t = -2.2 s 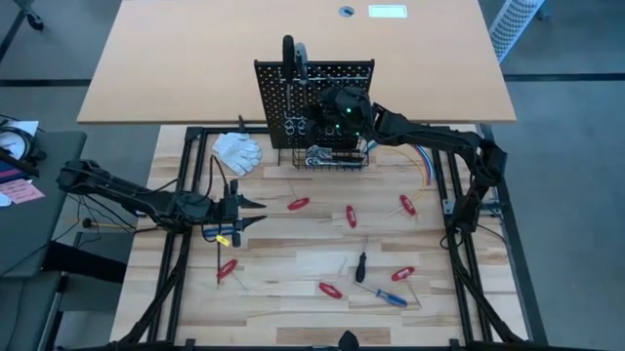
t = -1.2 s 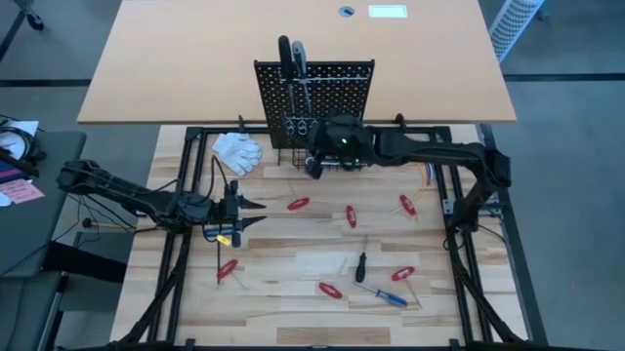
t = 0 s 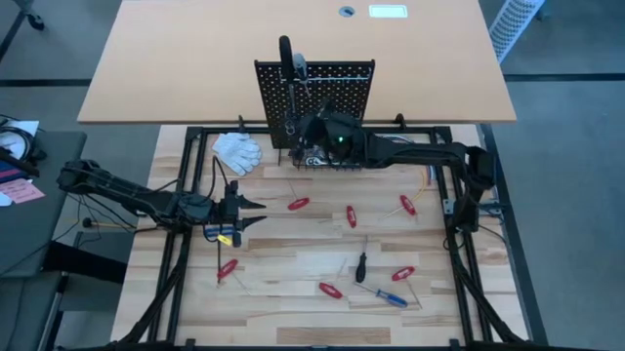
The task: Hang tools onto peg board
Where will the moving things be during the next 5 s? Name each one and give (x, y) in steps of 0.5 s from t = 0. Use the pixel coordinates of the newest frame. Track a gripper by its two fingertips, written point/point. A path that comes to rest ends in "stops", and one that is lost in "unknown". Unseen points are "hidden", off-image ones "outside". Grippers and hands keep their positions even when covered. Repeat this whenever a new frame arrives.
blue T-handle hex key: (219, 243) (219, 243) (219, 243) (219, 243) (219, 243) (229, 237) (245, 226) (248, 224) (255, 222) (271, 218) (283, 213)
red T-handle hex key: (230, 273) (230, 273) (230, 273) (230, 273) (231, 273) (245, 268) (269, 259) (273, 257) (276, 256) (296, 247) (308, 244)
robot's left gripper: (266, 207)/(266, 216) (265, 208)/(266, 216) (265, 212)/(265, 221) (253, 216)/(255, 223) (212, 244)/(217, 249) (217, 242)/(222, 246) (250, 222)/(252, 225) (255, 232)/(254, 236) (258, 227)/(254, 236) (283, 223)/(283, 223) (296, 217)/(296, 217)
robot's right gripper: (289, 112)/(289, 111) (298, 113)/(298, 113) (309, 188)/(309, 188) (307, 220)/(309, 213) (307, 223)/(311, 210) stops

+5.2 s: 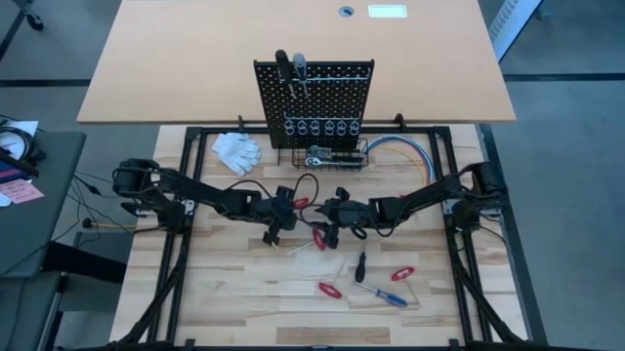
blue T-handle hex key: (288, 212) (288, 214) (299, 197) (310, 181) (321, 165) (338, 135) (354, 105) (357, 94) stops
robot's left gripper: (295, 217)/(295, 217) (296, 217)/(296, 217) (295, 218)/(295, 218) (274, 202)/(274, 202) (259, 204)/(259, 204) (262, 211)/(262, 211) stops
robot's right gripper: (311, 223)/(315, 211) (307, 229)/(310, 218) (309, 223)/(309, 223) (312, 219)/(313, 219) (348, 190)/(348, 190) (375, 160)/(375, 160) (374, 144)/(374, 144) (375, 131)/(375, 130) stops

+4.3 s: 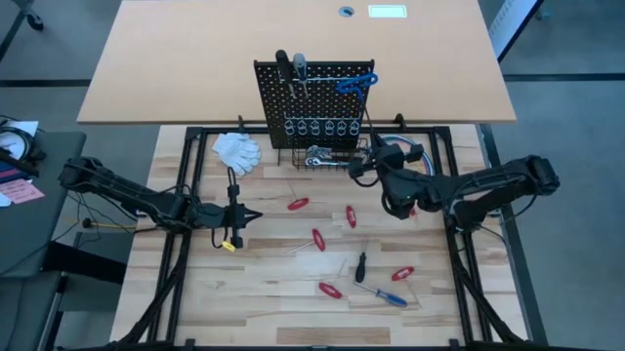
robot's right gripper: (375, 132)/(375, 132) (372, 133)/(372, 133) (371, 131)/(372, 130) (374, 133)/(375, 133) (367, 136)/(368, 136) (362, 134)/(363, 133) (359, 132)/(361, 132) (363, 129)/(365, 129) (367, 128)/(369, 127) (360, 128)/(369, 125) (353, 132)/(365, 125)

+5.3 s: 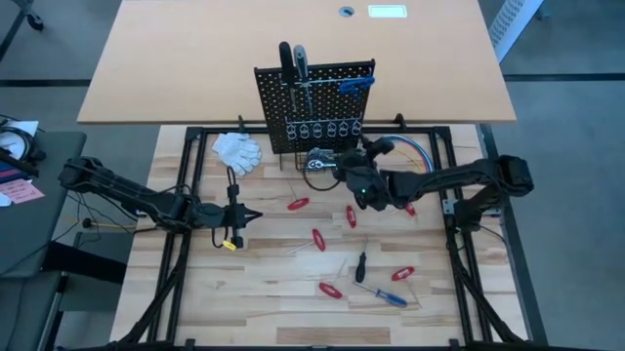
robot's right gripper: (349, 140)/(361, 132) (343, 150)/(352, 140) (350, 104)/(352, 102) (338, 107)/(338, 107) (357, 136)/(357, 136) (342, 115)/(352, 109) (347, 108)/(352, 106) (349, 113)/(354, 110) (353, 117)/(366, 109) (355, 178)/(364, 165) (365, 249)/(361, 236)

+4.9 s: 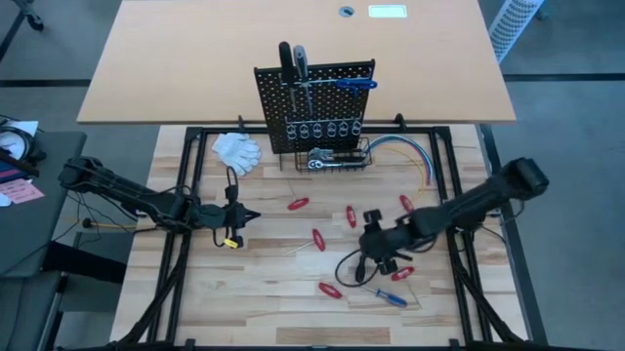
small black screwdriver: (361, 263) (361, 263) (330, 253) (298, 161) (315, 89) (320, 79) stops
robot's right gripper: (363, 251)/(360, 236) (366, 247)/(362, 240) (344, 250)/(344, 249) (297, 164)/(297, 164) (317, 101)/(317, 101) (321, 92)/(321, 92) (320, 86)/(321, 86) (320, 90)/(320, 90) (319, 92)/(321, 91) (313, 100)/(320, 95) (320, 115)/(326, 109)

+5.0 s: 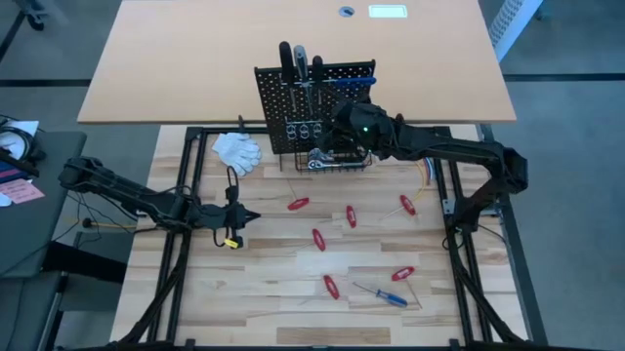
robot's left gripper: (261, 215)/(261, 215) (261, 215)/(261, 215) (261, 215)/(261, 215) (261, 215)/(261, 215) (261, 215)/(261, 215) (261, 215)/(261, 215) (260, 218)/(260, 218) (262, 219)/(262, 219) (265, 217)/(265, 217) (268, 217)/(268, 217) (266, 232)/(266, 232)
robot's right gripper: (320, 115)/(326, 109) (308, 114)/(308, 114) (295, 128)/(295, 127) (296, 109)/(296, 109) (292, 115)/(292, 115) (295, 109)/(295, 109) (306, 164)/(306, 163) (368, 234)/(370, 229) (360, 287)/(361, 272) (356, 295)/(357, 285) (336, 253)/(336, 253)

